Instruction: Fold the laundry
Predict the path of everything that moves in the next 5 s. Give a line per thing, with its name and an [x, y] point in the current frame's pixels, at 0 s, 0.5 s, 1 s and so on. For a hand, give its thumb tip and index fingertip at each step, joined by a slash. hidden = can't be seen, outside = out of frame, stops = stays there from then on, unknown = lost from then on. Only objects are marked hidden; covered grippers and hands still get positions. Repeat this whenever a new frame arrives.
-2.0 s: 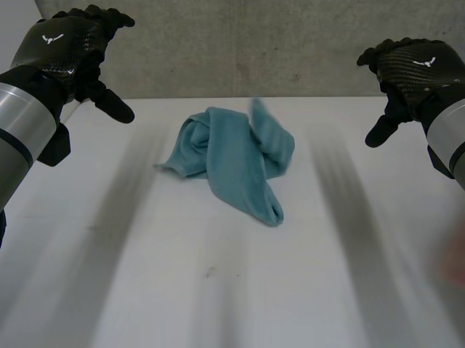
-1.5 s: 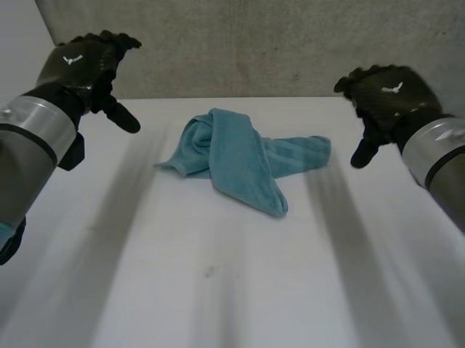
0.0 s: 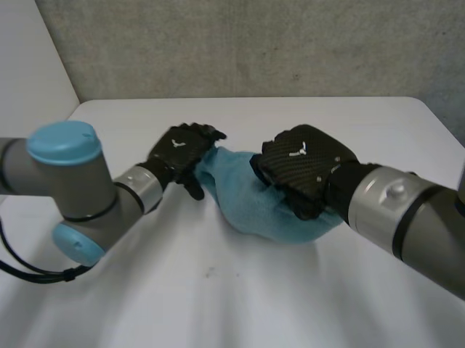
teal towel: [265, 196] [253, 212] [241, 229] [236, 236] [236, 236] [236, 236] [227, 237] [216, 239] [205, 222] [198, 197] [205, 199]
left black robot hand: [200, 196]/[225, 136] [188, 220]/[208, 159] [176, 244]/[192, 182] [191, 221]/[211, 169] [238, 212]/[263, 173] [247, 221]/[268, 193] [215, 222]/[233, 194] [176, 221]/[192, 189] [149, 207]/[164, 175] [134, 153]/[144, 131] [147, 169]/[158, 142]
right black robot hand: [287, 203]/[263, 181] [302, 223]/[275, 193] [317, 242]/[288, 204] [340, 233]/[312, 178] [366, 251]/[342, 189] [371, 258]/[347, 196] [346, 238]/[311, 182] [316, 214]/[265, 165] [290, 212]/[245, 186] [310, 151]/[297, 133] [327, 156]/[320, 140]

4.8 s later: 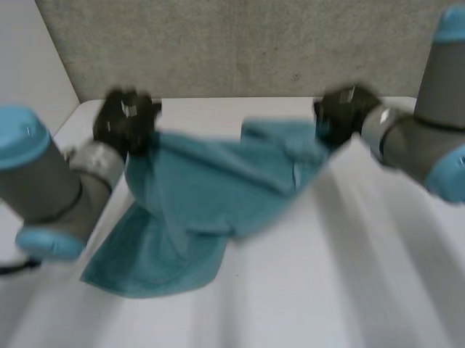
teal towel: [200, 199] [214, 197] [225, 196] [225, 197] [228, 199] [227, 198] [227, 198] [227, 199] [241, 182] [251, 120] [251, 36]
left black robot hand: [145, 146]/[155, 127] [151, 202]/[162, 164] [148, 242]/[162, 193] [117, 222]/[130, 189] [104, 199]/[113, 184] [107, 196]/[113, 185] [107, 196]/[113, 186] [108, 197]/[114, 186] [99, 195]/[105, 183] outside outside
right black robot hand: [327, 141]/[320, 125] [327, 179]/[320, 161] [326, 210]/[321, 190] [326, 214]/[320, 193] [340, 215]/[321, 175] [287, 254]/[250, 231] [261, 257]/[241, 248] [272, 234]/[258, 227] [357, 199]/[340, 185] outside outside

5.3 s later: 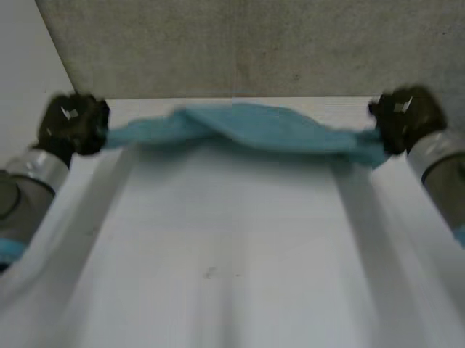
teal towel: [251, 134] [247, 186] [248, 205] [251, 191] [253, 184] [254, 185] [257, 185] [280, 189] [276, 195] [240, 194] [239, 194]
left black robot hand: [98, 146]/[104, 132] [81, 207]/[87, 192] [82, 205]/[87, 191] [113, 165]/[120, 143] [122, 164]/[139, 110] [115, 172]/[133, 109] [126, 194]/[139, 130] [126, 197]/[139, 134] [121, 195]/[134, 131] [127, 187]/[143, 121] [162, 201]/[180, 140]
right black robot hand: [389, 148]/[379, 129] [414, 215]/[397, 192] [432, 216]/[416, 195] [397, 172]/[388, 149] [404, 160]/[394, 111] [423, 180]/[411, 125] [417, 219]/[407, 189] [427, 202]/[423, 187] [214, 167]/[193, 145] [225, 169]/[198, 128] [286, 199]/[270, 163]

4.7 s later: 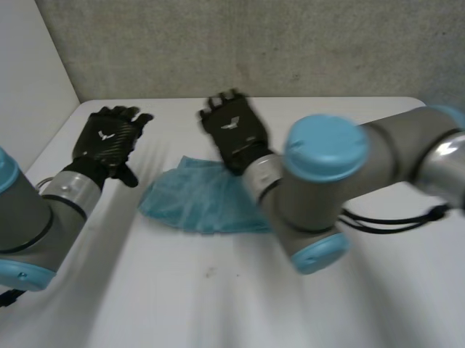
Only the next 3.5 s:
teal towel: [238, 194] [240, 194] [251, 197] [237, 198] [224, 199] [213, 199] [204, 201] [202, 202]
left black robot hand: [134, 183]/[151, 117] [180, 212]/[199, 156] [166, 209]/[182, 148] [179, 197]/[195, 135] [193, 186]/[208, 121] [211, 186]/[226, 123] [195, 216]/[206, 162] [153, 168]/[160, 99]
right black robot hand: [232, 171]/[202, 116] [322, 218]/[315, 195] [346, 221]/[339, 202] [319, 204]/[312, 169] [292, 186]/[285, 137] [271, 177]/[262, 117] [255, 204]/[238, 153] [282, 153]/[271, 91]

